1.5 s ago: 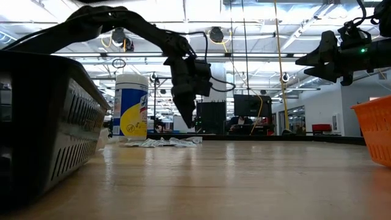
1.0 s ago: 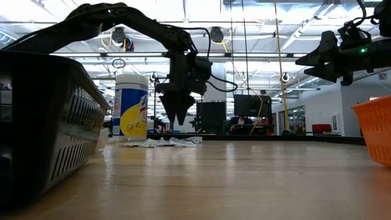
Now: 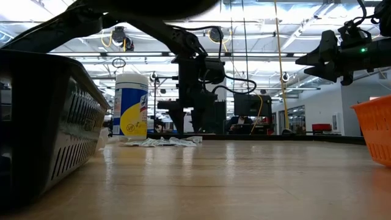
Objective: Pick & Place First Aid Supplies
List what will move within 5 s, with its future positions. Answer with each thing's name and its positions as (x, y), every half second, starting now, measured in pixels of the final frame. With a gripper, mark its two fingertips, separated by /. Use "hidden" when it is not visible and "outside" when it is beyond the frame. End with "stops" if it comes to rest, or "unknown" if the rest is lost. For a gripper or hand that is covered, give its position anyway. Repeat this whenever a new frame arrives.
white first aid packet: (192, 140) (192, 140) (192, 140) (192, 140) (192, 140) (192, 140) (192, 140) (192, 140) (192, 140) (189, 127) (185, 114)
robot's left gripper: (196, 133)/(182, 135) (197, 132)/(186, 133) (197, 131)/(197, 128) (194, 125)/(207, 118) (188, 127)/(205, 123) (183, 138)/(202, 135) (182, 134)/(202, 132) (183, 140)/(202, 139) (184, 142)/(203, 141) (193, 141)/(194, 141) (195, 125)/(196, 125)

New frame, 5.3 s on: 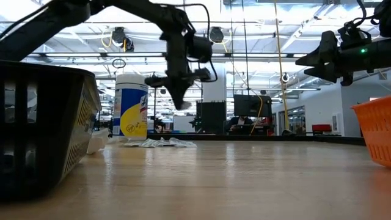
white first aid packet: (183, 106) (144, 57) (105, 7) (18, 31) hidden hidden hidden hidden hidden hidden hidden
white first aid packet: (182, 143) (182, 143) (182, 143) (182, 143) (182, 143) (182, 143) (182, 143) (182, 143) (184, 142) (188, 128) (179, 99)
robot's left gripper: (177, 107)/(177, 107) (162, 74)/(162, 74) (96, 18)/(96, 18) (2, 46)/(2, 46) (4, 65)/outside (122, 57)/(94, 34) (165, 76)/(152, 70) (186, 121)/(180, 120) (182, 144)/(176, 145) (185, 141)/(184, 141) (176, 94)/(176, 94)

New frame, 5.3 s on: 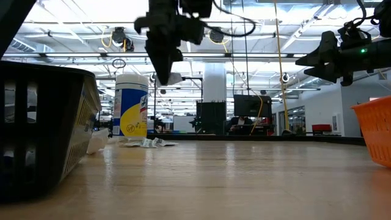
white first aid packet: (169, 79) (105, 32) hidden hidden hidden hidden hidden hidden hidden hidden hidden
white first aid packet: (161, 142) (161, 142) (161, 142) (161, 142) (161, 142) (161, 142) (161, 142) (162, 143) (164, 143) (164, 133) (162, 106)
robot's left gripper: (160, 82)/(160, 82) (99, 42)/(98, 41) (33, 47)/(32, 46) (22, 89)/(8, 85) (72, 65)/(30, 30) (136, 67)/(121, 42) (162, 88)/(157, 82) (170, 116)/(163, 114) (166, 143)/(157, 143) (167, 144)/(165, 144) (165, 119)/(165, 119)

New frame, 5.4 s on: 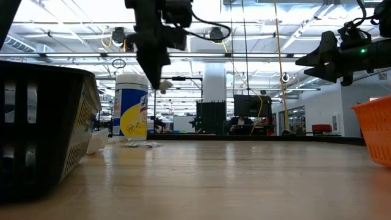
white first aid packet: (161, 86) (107, 57) (54, 28) hidden hidden hidden hidden hidden hidden hidden hidden
robot's left gripper: (158, 89)/(158, 89) (132, 64)/(132, 64) (45, 26)/(45, 26) (18, 90)/(15, 89) (76, 60)/(55, 36) (116, 69)/(131, 59) (133, 83)/(143, 79) (134, 92)/(144, 89) (110, 108)/(127, 111) (127, 120)/(145, 119) (116, 137)/(134, 137)

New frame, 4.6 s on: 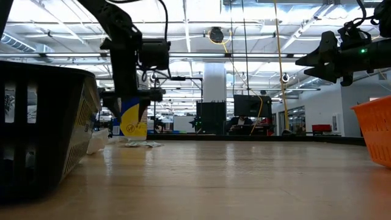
small white packet: (120, 139) (120, 139) (117, 128) (113, 116) hidden hidden hidden hidden hidden hidden hidden
robot's left gripper: (124, 122)/(141, 122) (116, 141)/(134, 141) (122, 144)/(125, 145) (116, 130)/(116, 130) (79, 106)/(80, 106) (31, 96)/(31, 96) outside outside outside outside outside

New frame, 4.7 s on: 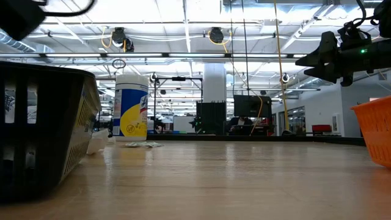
robot's left gripper: outside (38, 96)/(30, 73) (89, 112)/(89, 102) (105, 132)/(107, 132) (107, 144)/(108, 145) (110, 145)/(110, 145) (103, 122)/(103, 122) (73, 98)/(73, 98) (1, 81)/(1, 81) outside outside

